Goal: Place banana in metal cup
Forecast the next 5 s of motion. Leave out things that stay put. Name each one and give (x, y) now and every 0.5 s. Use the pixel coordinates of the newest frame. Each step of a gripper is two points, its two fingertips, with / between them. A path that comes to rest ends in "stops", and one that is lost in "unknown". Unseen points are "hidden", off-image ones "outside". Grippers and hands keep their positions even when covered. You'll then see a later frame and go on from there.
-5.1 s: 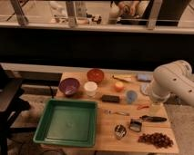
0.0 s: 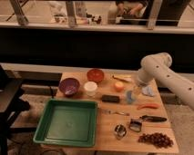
robot's right gripper: (132, 96)/(133, 78) (130, 92)/(131, 75) (127, 91)/(130, 74) (126, 89)/(129, 73) (126, 90)/(129, 74) (127, 91)/(130, 75) (126, 91)/(128, 76) (125, 92)/(126, 77) (124, 93)/(126, 78) (125, 95)/(126, 80) (124, 92)/(126, 77)

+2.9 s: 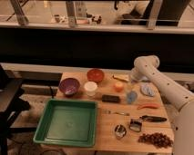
robot's right gripper: (126, 91)/(128, 76) (125, 92)/(127, 77) (125, 93)/(126, 78) (125, 94)/(126, 80) (125, 93)/(126, 78) (124, 89)/(126, 74) (124, 88)/(125, 73) (126, 84)/(127, 68) (128, 76)/(129, 60) (130, 79)/(131, 64) (129, 80)/(130, 64)

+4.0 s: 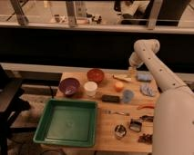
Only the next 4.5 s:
robot's right gripper: (128, 76)/(129, 60) (130, 79)/(131, 64) (129, 80)/(130, 64) (128, 83)/(128, 68) (129, 82)/(128, 66) (126, 83)/(126, 67) (125, 82)/(124, 71) (125, 77)/(125, 75) (126, 76)/(126, 75) (128, 75)/(128, 74)

